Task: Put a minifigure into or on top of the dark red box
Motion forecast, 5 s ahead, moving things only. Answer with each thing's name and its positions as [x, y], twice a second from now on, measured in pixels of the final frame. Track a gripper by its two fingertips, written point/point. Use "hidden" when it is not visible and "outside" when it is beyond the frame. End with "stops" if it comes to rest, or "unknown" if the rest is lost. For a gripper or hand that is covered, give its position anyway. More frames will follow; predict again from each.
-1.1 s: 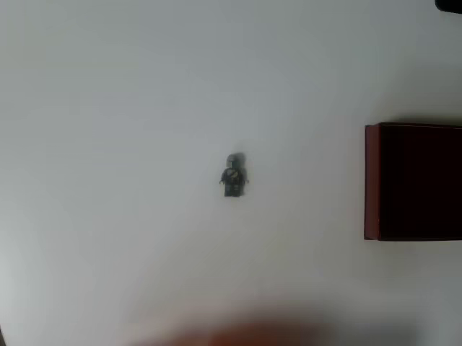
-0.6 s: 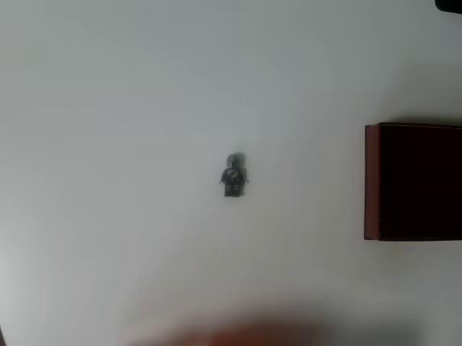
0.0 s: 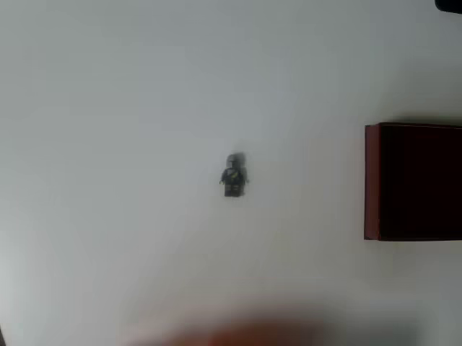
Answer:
orange robot gripper: outside outside outside [118, 331]/[128, 327] [149, 282]/[159, 279] [181, 234]/[189, 230] [209, 192]/[219, 189] [220, 179]/[240, 178] [220, 177]/[249, 179] [221, 176]/[246, 176] [221, 171]/[238, 169]

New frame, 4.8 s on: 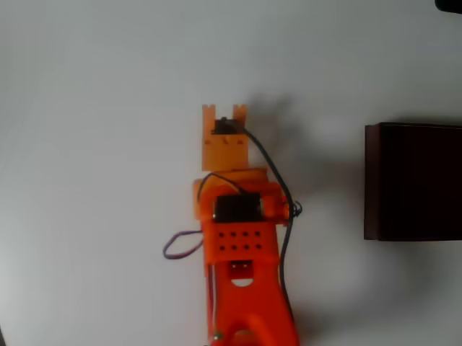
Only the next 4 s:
orange robot gripper: [225, 175]/[243, 174] [215, 164]/[232, 160] [354, 174]/[371, 170] [407, 174]/[429, 170] [359, 156]/[375, 154] [233, 201]/[240, 200] [71, 324]/[78, 316] outside outside

